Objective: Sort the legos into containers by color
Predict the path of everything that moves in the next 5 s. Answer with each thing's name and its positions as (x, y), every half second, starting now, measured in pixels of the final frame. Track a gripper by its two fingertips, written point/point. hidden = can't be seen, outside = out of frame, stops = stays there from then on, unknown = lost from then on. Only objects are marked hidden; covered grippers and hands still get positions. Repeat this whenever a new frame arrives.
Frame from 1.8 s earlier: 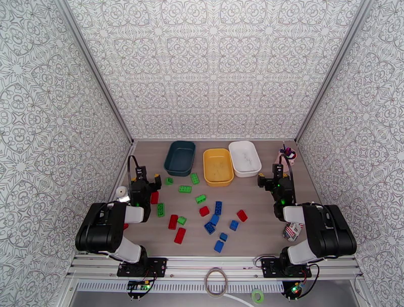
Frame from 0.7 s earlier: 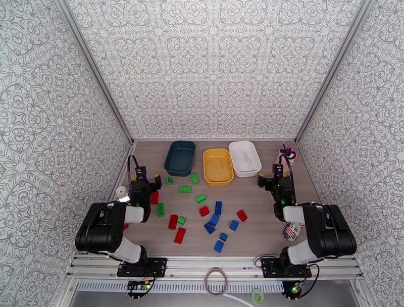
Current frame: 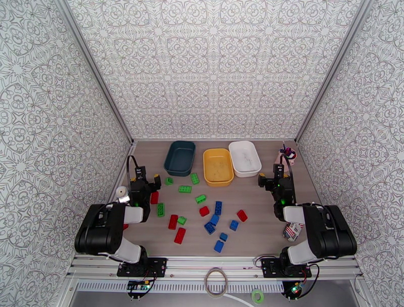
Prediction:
small blue lego brick: (234, 225) (234, 225) (234, 225) (234, 225) (234, 225) (234, 225) (234, 225) (236, 219) (241, 205) (246, 191) (248, 172)
left gripper: (133, 179)/(157, 175) (127, 160)/(149, 155) (154, 174)/(171, 168) (179, 187)/(190, 181) (186, 193)/(195, 185) (188, 192)/(196, 185) (186, 192)/(194, 184) (189, 188)/(197, 180) (200, 177)/(208, 168) (211, 166)/(218, 156) (210, 165)/(218, 154)
right gripper: (261, 174)/(286, 175) (279, 165)/(299, 171) (270, 182)/(287, 190) (256, 199)/(272, 208) (240, 212)/(255, 219) (233, 218)/(247, 224) (230, 221)/(242, 226) (232, 217)/(242, 221) (238, 202)/(246, 207) (244, 187)/(250, 192) (246, 168)/(252, 174)

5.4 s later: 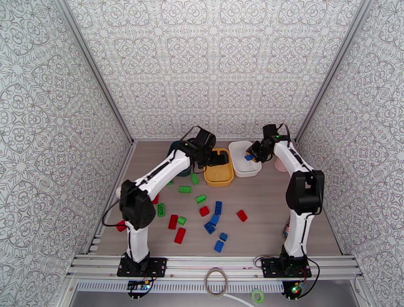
small blue lego brick: (249, 157) (249, 159) (242, 170) (242, 170) hidden (242, 170) (242, 170) (242, 170) hidden hidden (242, 170)
long blue lego brick: (218, 208) (218, 208) (218, 208) (218, 208) (218, 208) (218, 208) (218, 208) (218, 207) (236, 184) (241, 170) (247, 156)
left gripper: (210, 164)/(218, 153) (187, 178)/(195, 168) (181, 183)/(189, 173) (179, 187)/(187, 179) (177, 195)/(184, 186) (172, 201)/(179, 191) (172, 201)/(180, 191) (177, 196)/(186, 188) (199, 179)/(207, 169) (202, 176)/(210, 165) (205, 173)/(213, 160)
right gripper: (248, 153)/(254, 159) (247, 153)/(255, 162) (245, 156)/(256, 164) (235, 170)/(247, 178) (220, 193)/(233, 197) (212, 206)/(226, 208) (212, 207)/(225, 209) (215, 206)/(223, 207) (234, 181)/(241, 184) (240, 166)/(248, 171) (246, 151)/(256, 157)

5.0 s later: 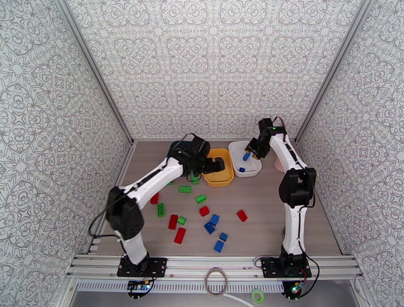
blue lego brick: (215, 220) (215, 220) (215, 220) (214, 220) (213, 219) (212, 218) (215, 211) (228, 188) (235, 179) (241, 170) (247, 163)
left gripper: (205, 173)/(213, 160) (188, 187)/(196, 176) (173, 198)/(181, 189) (169, 199)/(177, 190) (168, 200)/(176, 190) (168, 201)/(175, 191) (171, 198)/(179, 187) (187, 181)/(195, 170) (193, 175)/(202, 163) (199, 169)/(208, 157) (199, 167)/(209, 155)
right gripper: (246, 151)/(256, 157) (229, 185)/(241, 190) (214, 214)/(228, 218) (208, 218)/(222, 222) (208, 217)/(220, 220) (207, 215)/(218, 217) (210, 209)/(219, 210) (225, 184)/(233, 187) (233, 172)/(242, 177) (241, 160)/(250, 167) (243, 156)/(253, 163)

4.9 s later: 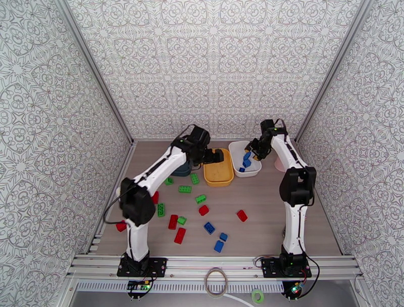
blue lego brick: (210, 228) (210, 228) (210, 228) (210, 228) (210, 228) (213, 229) (224, 204) (235, 179) (238, 170) (238, 165) (239, 160)
left gripper: (203, 164)/(213, 152) (182, 180)/(190, 168) (162, 192)/(171, 180) (155, 203)/(163, 191) (156, 208)/(163, 196) (162, 210)/(170, 199) (181, 191)/(189, 180) (199, 173)/(208, 162) (205, 173)/(214, 161) (209, 178)/(217, 166) (212, 183)/(220, 170)
right gripper: (247, 150)/(256, 159) (230, 176)/(242, 181) (211, 207)/(225, 207) (202, 228)/(217, 223) (204, 229)/(217, 224) (209, 229)/(217, 226) (220, 202)/(228, 202) (232, 176)/(240, 178) (237, 168)/(245, 173) (240, 164)/(249, 171) (242, 161)/(254, 170)

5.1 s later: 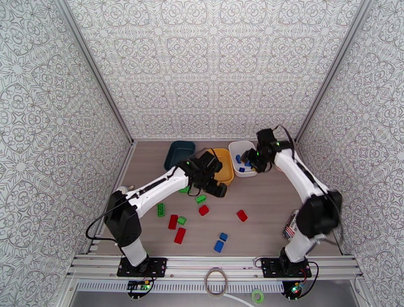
small blue lego brick: (223, 237) hidden hidden hidden hidden hidden hidden hidden (236, 162) (246, 167) (251, 167)
left gripper: (213, 184)/(220, 171) (218, 210)/(226, 197) (223, 236)/(231, 224) (221, 238)/(229, 230) (220, 239)/(229, 233) (221, 239)/(226, 234) (223, 197)/(227, 192) (227, 164)/(230, 159) (230, 161)/(235, 155) (227, 161)/(235, 151) (212, 167)/(220, 157)
right gripper: (243, 160)/(254, 169) (252, 192)/(263, 202) (260, 224)/(271, 235) (262, 226)/(272, 238) (262, 227)/(273, 239) (262, 228)/(273, 239) (252, 206)/(263, 216) (246, 187)/(257, 196) (248, 185)/(260, 194) (248, 188)/(260, 198) (243, 198)/(255, 205)

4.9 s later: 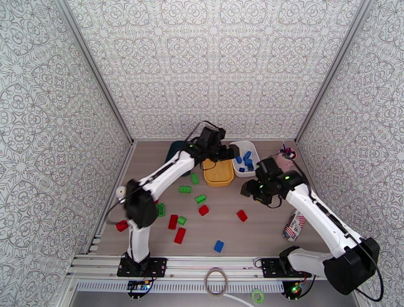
blue lego brick: (218, 246) (218, 246) hidden hidden hidden (213, 245) (217, 236) (231, 197) (243, 168) (246, 157) (240, 164)
left gripper: (218, 161)/(227, 150) (186, 193)/(194, 184) (178, 205)/(185, 196) (171, 217)/(177, 208) (167, 219)/(174, 209) (166, 220)/(173, 210) (171, 216)/(178, 207) (193, 194)/(201, 184) (209, 167)/(217, 156) (198, 166)/(208, 153) (184, 175)/(192, 163)
right gripper: (247, 193)/(259, 201) (227, 218)/(242, 221) (220, 232)/(235, 233) (212, 245)/(227, 245) (211, 248)/(225, 245) (209, 245)/(219, 243) (213, 234)/(222, 234) (228, 194)/(237, 196) (242, 164)/(250, 168) (244, 150)/(254, 158) (244, 149)/(255, 157)

